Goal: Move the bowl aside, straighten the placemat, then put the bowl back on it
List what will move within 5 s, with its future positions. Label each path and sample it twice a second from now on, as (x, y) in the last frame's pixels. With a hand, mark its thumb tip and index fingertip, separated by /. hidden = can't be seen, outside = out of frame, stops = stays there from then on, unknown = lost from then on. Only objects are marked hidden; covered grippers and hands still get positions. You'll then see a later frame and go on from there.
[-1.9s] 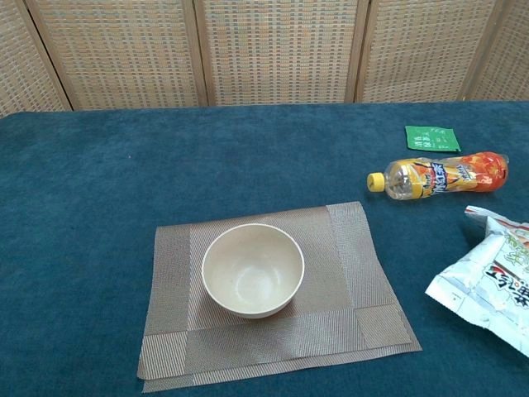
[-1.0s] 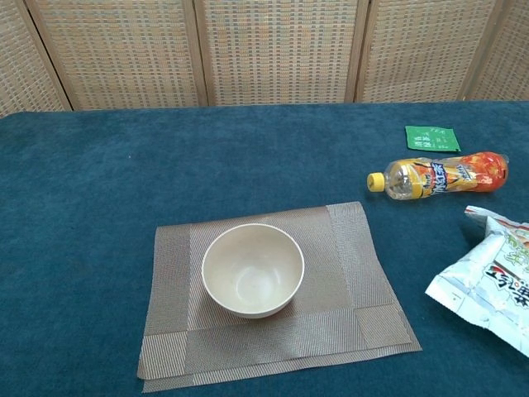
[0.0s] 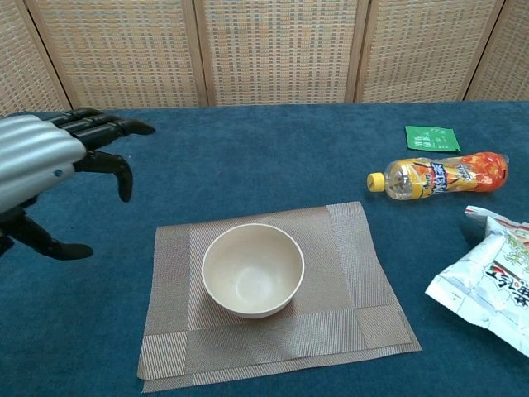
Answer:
beige bowl: (253, 270) (253, 270) (254, 269) (259, 264) (234, 238) (125, 161) (62, 161) (34, 185) (32, 198) stops
left robot hand: (89, 251)/(125, 198) (149, 287)/(179, 246) (194, 304)/(217, 271) (211, 293)/(221, 282) (193, 268)/(201, 262) (95, 193)/(99, 188) (35, 191)/(37, 186) (7, 213)/(13, 202) (0, 211)/(23, 174) (13, 189)/(33, 127) (80, 287)/(120, 240)

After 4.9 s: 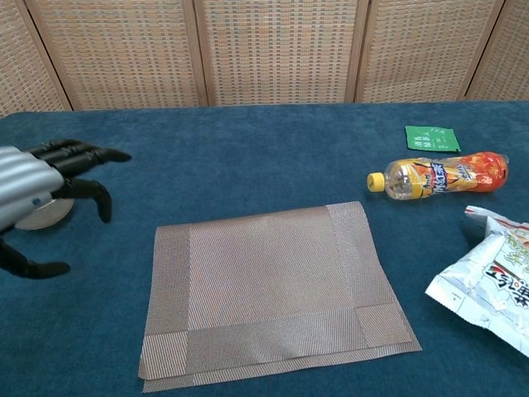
brown woven placemat: (270, 296) (270, 296) (271, 295) (272, 294) (273, 294) (274, 293) (273, 292) (268, 289) (264, 253) (258, 252) (256, 258)
left robot hand: (67, 268)/(106, 220) (131, 363)/(175, 318) (141, 384)/(180, 342) (150, 373)/(184, 338) (156, 372)/(178, 350) (158, 361)/(168, 353) (157, 349)/(162, 346) (152, 253)/(156, 248) (141, 123)/(145, 116) (139, 103)/(154, 69) (117, 105)/(143, 28)

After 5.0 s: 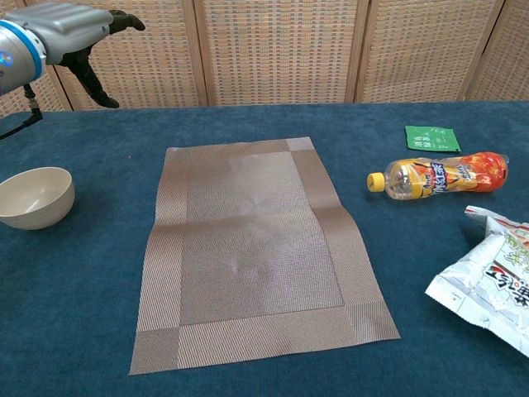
white snack bag: (506, 280) (506, 280) (506, 280) (506, 280) (506, 280) (507, 280) (507, 273) (476, 229) (429, 137) (390, 131) (376, 147)
iced tea bottle with yellow cap: (441, 176) (441, 176) (441, 176) (441, 176) (441, 176) (441, 176) (441, 176) (441, 176) (441, 176) (442, 178) (448, 184)
right robot hand: outside outside outside (527, 269)/(512, 177) (527, 288)/(494, 207) (527, 314)/(471, 250) (514, 304)/(476, 252) (481, 258)/(447, 206) (432, 162)/(406, 113) (416, 114)/(389, 53) (427, 129)/(385, 53)

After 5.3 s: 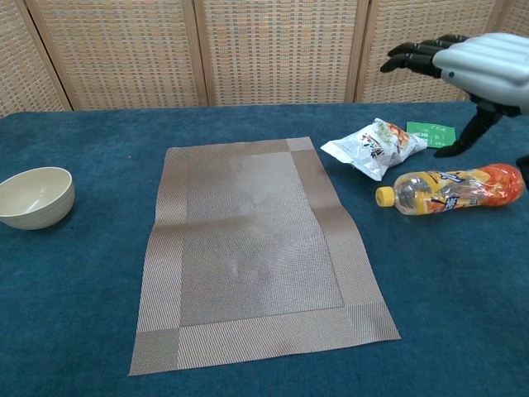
brown woven placemat: (256, 258) (256, 258) (256, 258) (256, 258) (256, 258) (255, 257) (249, 253) (247, 251) (247, 251) (252, 251) (267, 252)
right robot hand: (436, 154)/(383, 69) (420, 281)/(340, 180) (394, 336)/(312, 234) (389, 345)/(313, 246) (389, 354)/(315, 257) (376, 344)/(310, 249) (357, 321)/(311, 254) (358, 304)/(339, 281) (359, 299)/(359, 293) (368, 303)/(367, 296) (399, 288)/(397, 281)

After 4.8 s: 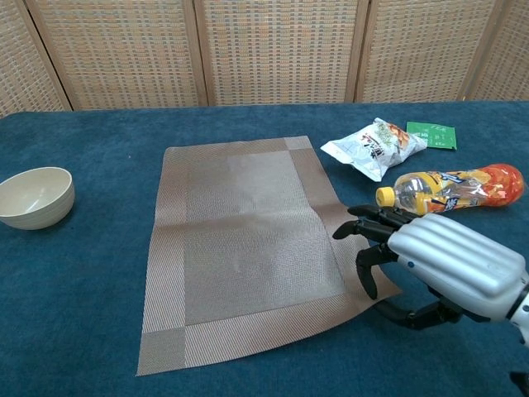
brown woven placemat: (255, 251) (283, 253) (335, 238) (380, 233) (388, 245) stops
left robot hand: outside outside outside outside outside outside outside (94, 193)/(141, 116) (130, 211)/(177, 143) (166, 231)/(214, 170) (187, 239)/(232, 189)
right robot hand: (375, 304)/(374, 297) (435, 265)/(432, 257) (483, 190)/(478, 182) (518, 147)/(516, 138) (527, 165)/(518, 111) outside outside outside outside outside outside

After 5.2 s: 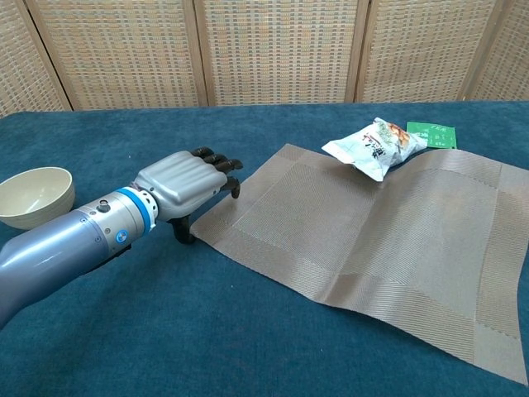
brown woven placemat: (388, 245) (389, 244) (384, 246) (347, 257) (307, 268) (296, 275) (293, 280) stops
iced tea bottle with yellow cap: hidden hidden hidden (470, 207) (466, 203) (461, 198) stops
left robot hand: (193, 240)/(236, 196) (213, 224)/(235, 205) (206, 224)/(214, 214) (161, 218)/(170, 208) (120, 252)/(131, 241) (108, 294)/(122, 282) (101, 326)/(117, 313) (66, 313)/(158, 208) (4, 270)/(83, 154) outside (0, 217)/(12, 185)

